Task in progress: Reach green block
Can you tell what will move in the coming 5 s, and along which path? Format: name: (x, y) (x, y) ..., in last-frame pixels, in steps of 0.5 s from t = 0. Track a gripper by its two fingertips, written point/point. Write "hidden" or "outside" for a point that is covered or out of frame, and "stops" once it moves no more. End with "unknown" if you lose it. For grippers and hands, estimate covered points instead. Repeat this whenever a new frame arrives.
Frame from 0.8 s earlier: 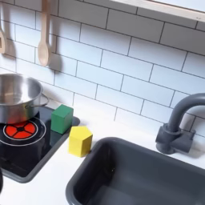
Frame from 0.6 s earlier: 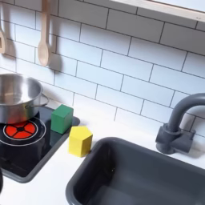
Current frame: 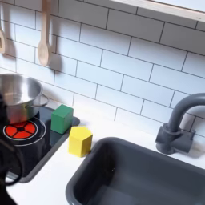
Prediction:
black robot gripper: outside outside (0, 172)/(31, 188) (5, 147)/(44, 161) (15, 129)/(54, 140) (27, 116)/(63, 125) (36, 108)/(70, 116) (41, 102)/(73, 110) (45, 101)/(76, 109) (47, 102)/(77, 110) (48, 104)/(78, 112)

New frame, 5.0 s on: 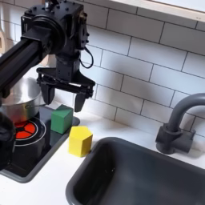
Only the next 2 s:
black robot gripper: (48, 104)/(78, 112) (43, 107)/(72, 114) (44, 111)/(72, 119) (44, 117)/(72, 124) (45, 120)/(72, 127)

